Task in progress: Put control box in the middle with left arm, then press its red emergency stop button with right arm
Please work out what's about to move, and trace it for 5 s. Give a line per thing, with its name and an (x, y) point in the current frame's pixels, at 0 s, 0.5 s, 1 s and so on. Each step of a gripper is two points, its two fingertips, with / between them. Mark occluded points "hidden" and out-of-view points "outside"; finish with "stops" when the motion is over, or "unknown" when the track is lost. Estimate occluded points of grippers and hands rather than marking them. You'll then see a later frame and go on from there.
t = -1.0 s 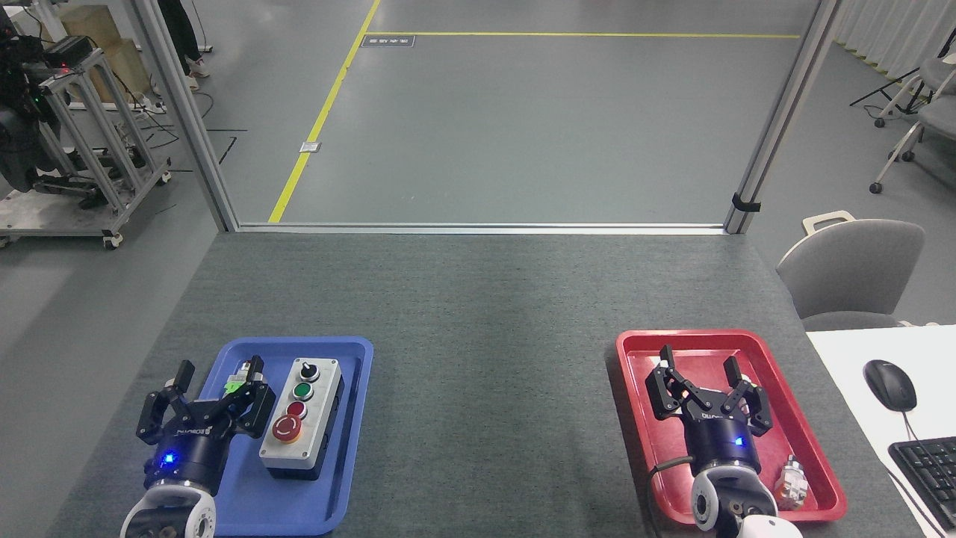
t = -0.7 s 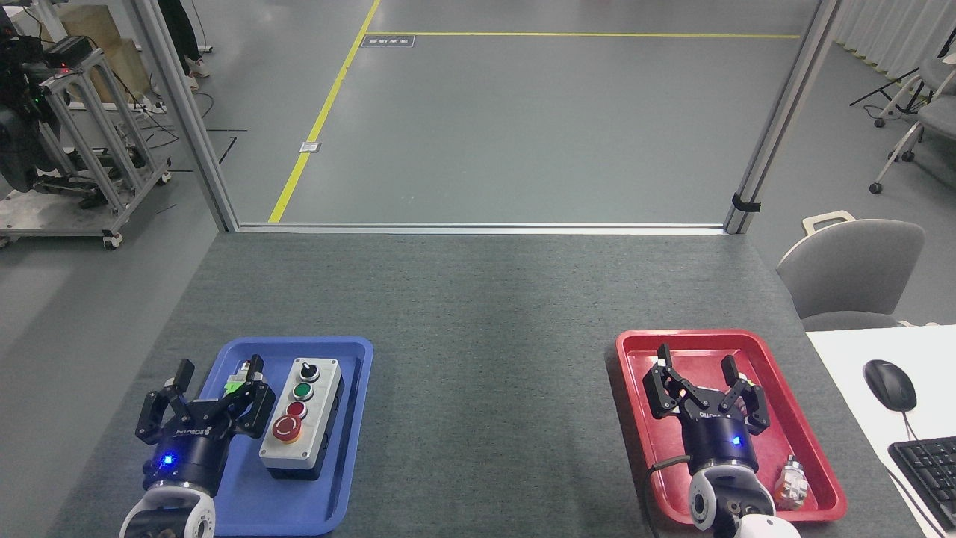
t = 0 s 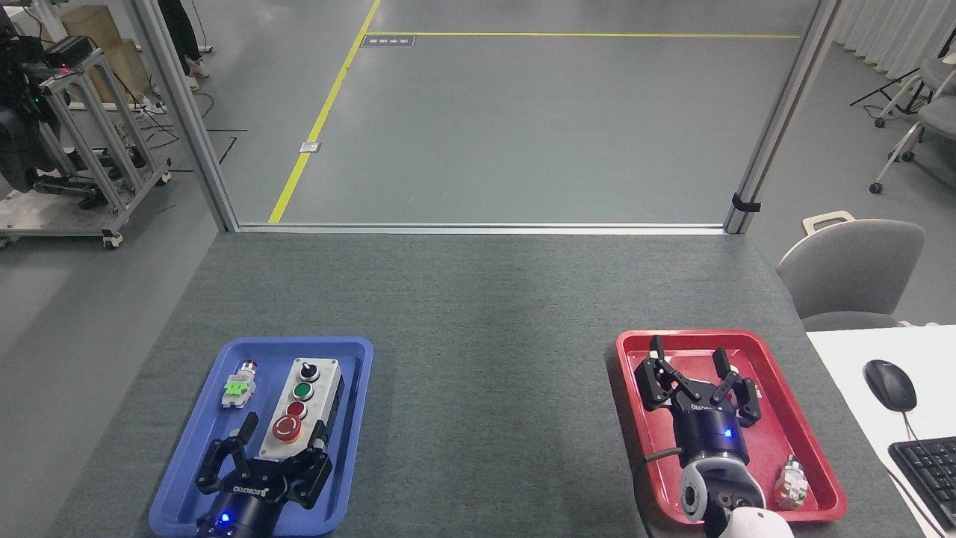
grey control box with buttons: (302, 417) (302, 417) (303, 413) (308, 401) (308, 386) (333, 343) (457, 386) (496, 406) (496, 420) stops
robot's left gripper: (254, 412)/(315, 419) (263, 420)/(323, 424) (264, 417)/(322, 420) (277, 412)/(321, 414) (301, 398)/(301, 398) (313, 352)/(313, 352) (446, 392)/(446, 392) (467, 412)/(509, 427) (456, 419)/(510, 438) (331, 418)/(386, 436) (189, 367)/(248, 359)
robot's right gripper: (714, 347)/(655, 337) (716, 346)/(657, 337) (716, 346)/(657, 337) (713, 346)/(655, 337) (713, 346)/(654, 336) (716, 346)/(658, 336) (715, 346)/(656, 336) (716, 345)/(657, 335) (718, 342)/(659, 332) (726, 329)/(668, 318) (615, 316)/(615, 316)

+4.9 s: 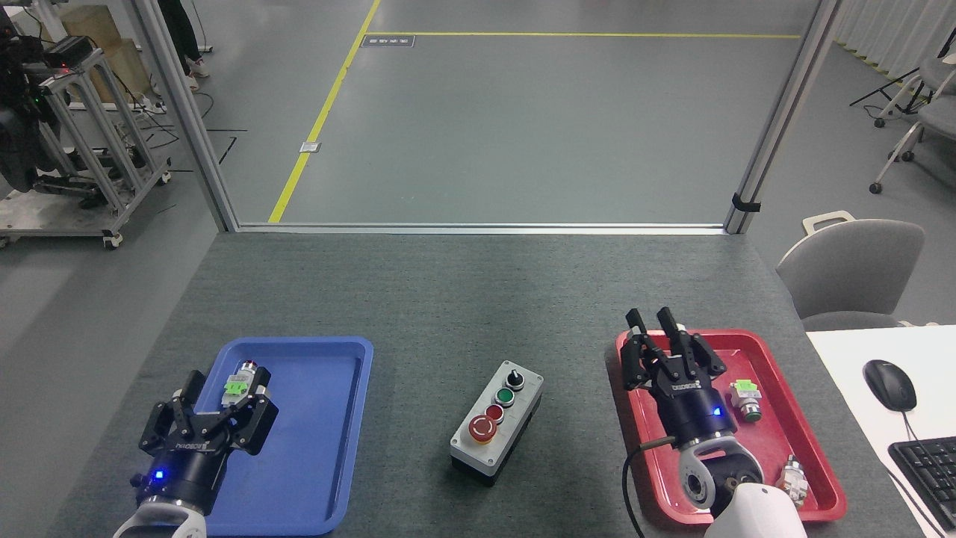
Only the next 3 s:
robot's left gripper: (198, 370)/(257, 366) (188, 365)/(246, 355) (200, 359)/(258, 350) (216, 364)/(272, 356) (249, 389)/(302, 381) stops
robot's right gripper: (641, 309)/(641, 309) (519, 362)/(519, 362) (476, 381)/(476, 381) (473, 402)/(473, 402) (468, 416)/(468, 416) (546, 349)/(500, 367) (672, 308)/(623, 303)

